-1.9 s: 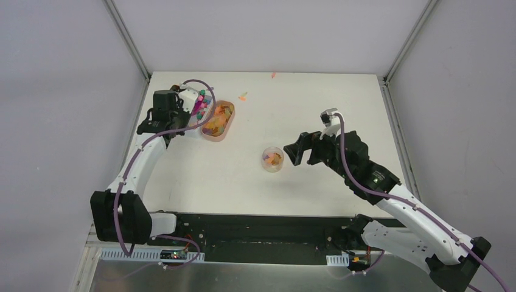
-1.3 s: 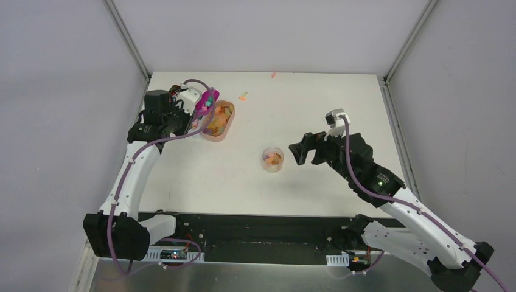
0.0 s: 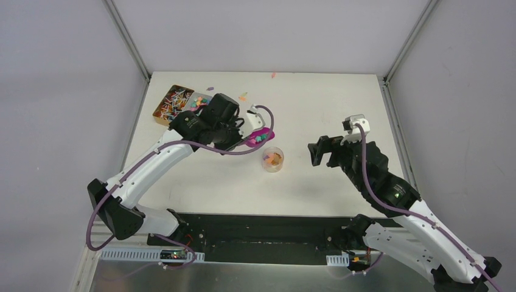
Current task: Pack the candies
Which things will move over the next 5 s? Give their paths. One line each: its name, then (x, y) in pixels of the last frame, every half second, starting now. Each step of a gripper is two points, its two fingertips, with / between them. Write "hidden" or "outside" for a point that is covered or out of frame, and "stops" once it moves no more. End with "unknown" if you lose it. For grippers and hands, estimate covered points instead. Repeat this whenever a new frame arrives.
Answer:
magenta plastic scoop: (255, 139) (253, 156) (253, 160) (254, 160) (251, 150) (237, 133) (221, 119) (196, 114) (190, 117) (187, 120) (187, 121)
robot's left gripper: (231, 141)/(233, 146) (238, 155)/(240, 161) (237, 155)/(238, 161) (237, 155)/(238, 160) (241, 145)/(242, 151) (223, 133)/(226, 138) (206, 124)/(210, 128) (181, 120)/(185, 123) (171, 121)/(176, 124) (172, 122)/(177, 124) (176, 121)/(181, 123)
robot's right gripper: (310, 144)/(336, 139) (316, 145)/(342, 140) (317, 145)/(343, 140) (317, 144)/(343, 140) (317, 144)/(344, 140) (314, 146)/(341, 141) (312, 148)/(338, 142) (307, 150)/(331, 143) (303, 151)/(328, 144) stops

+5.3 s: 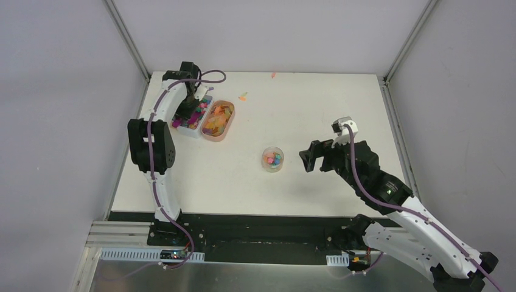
magenta plastic scoop: (189, 119) (193, 118) (193, 117) (193, 117) (193, 117) (191, 115) (196, 109) (225, 114) (242, 140) (247, 155) hidden
robot's left gripper: (178, 121)/(182, 123) (182, 123)/(186, 126) (182, 125)/(186, 128) (180, 125)/(184, 127) (179, 126)/(184, 128) (177, 123)/(182, 125) (180, 116)/(185, 119) (207, 120)/(211, 124) (224, 143)/(226, 148) (228, 151)/(229, 156) (233, 151)/(233, 157)
robot's right gripper: (301, 152)/(324, 145) (300, 152)/(324, 145) (301, 151)/(325, 145) (300, 151)/(323, 145) (299, 151)/(323, 145) (299, 151)/(322, 145) (300, 150)/(323, 144) (306, 149)/(330, 144) (310, 150)/(335, 145) (314, 149)/(339, 145) (315, 149)/(341, 145)

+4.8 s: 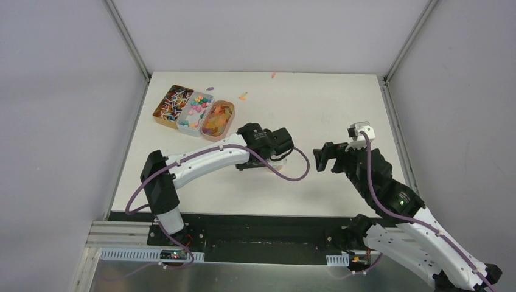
magenta plastic scoop: hidden hidden hidden (263, 128) (265, 129) (261, 132) (254, 135) (254, 133) (242, 121) (194, 106) (191, 111)
robot's left gripper: (234, 152)/(234, 158) (232, 148)/(232, 154) (228, 142)/(229, 148) (230, 138)/(233, 143) (239, 142)/(242, 147) (242, 144)/(245, 148) (245, 132)/(248, 137) (245, 128)/(248, 133) (235, 117)/(239, 122) (185, 102)/(190, 104) (176, 109)/(181, 111)
robot's right gripper: (315, 149)/(340, 145) (315, 149)/(341, 145) (310, 150)/(335, 146) (290, 143)/(303, 141) (272, 134)/(281, 124) (259, 140)/(264, 130) (257, 141)/(259, 138) (256, 141)/(258, 136) (261, 149)/(276, 128) (278, 154)/(294, 131) (282, 158)/(298, 135)

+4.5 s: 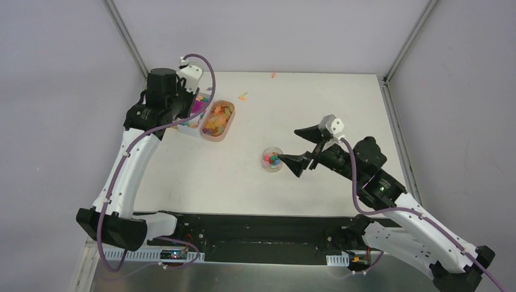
magenta plastic scoop: (194, 106) (191, 111) (188, 115) (192, 112) (194, 117) stops
robot's left gripper: (186, 102)/(191, 104) (176, 109)/(181, 111) (181, 110)/(186, 113) (184, 109)/(188, 112) (184, 120)/(189, 122) stops

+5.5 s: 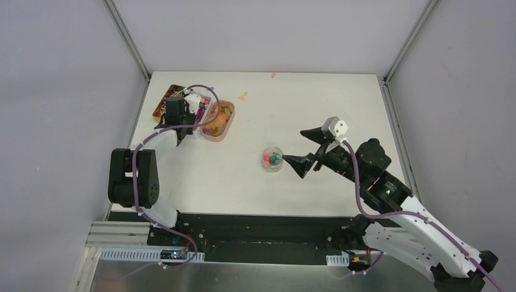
magenta plastic scoop: (196, 119) (196, 118) (195, 115) (191, 110) (204, 102) (230, 114) (242, 132) (250, 138) (252, 149) (255, 158) (254, 150)
robot's left gripper: (185, 122)/(190, 124) (185, 121)/(189, 123) (184, 122)/(188, 124) (179, 118)/(184, 119) (190, 113)/(195, 116) (211, 122)/(214, 127) (221, 134)/(223, 139) (231, 142)/(233, 147) (236, 148)/(237, 154) stops
robot's right gripper: (283, 155)/(300, 132) (283, 155)/(300, 133) (285, 156)/(301, 133) (286, 156)/(303, 133) (286, 158)/(303, 135) (294, 159)/(312, 138) (303, 157)/(325, 138) (305, 156)/(327, 138) stops

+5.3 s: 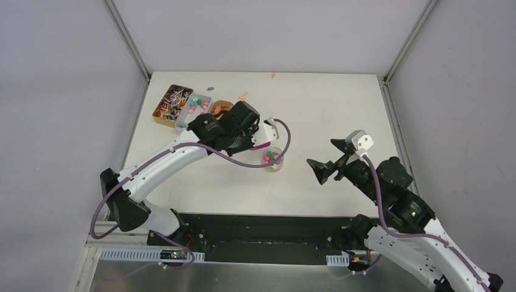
magenta plastic scoop: (253, 146) hidden (248, 123) (248, 124) (250, 127) stops
robot's left gripper: (237, 140)/(238, 146) (233, 119)/(237, 123) (236, 125)/(241, 127) (239, 131)/(244, 133) (242, 135)/(246, 137) (242, 138)/(248, 140) (235, 128)/(256, 136) (225, 110)/(248, 122) (211, 128)/(234, 141) (206, 127)/(230, 139) (206, 128)/(230, 140)
robot's right gripper: (308, 158)/(330, 140) (307, 159)/(329, 141) (307, 158)/(328, 142) (309, 157)/(332, 142) (316, 151)/(342, 143) (315, 153)/(340, 151) (316, 154)/(341, 157) (331, 150)/(354, 160) (367, 170)/(379, 191) (382, 177)/(390, 200) (381, 177)/(388, 199)

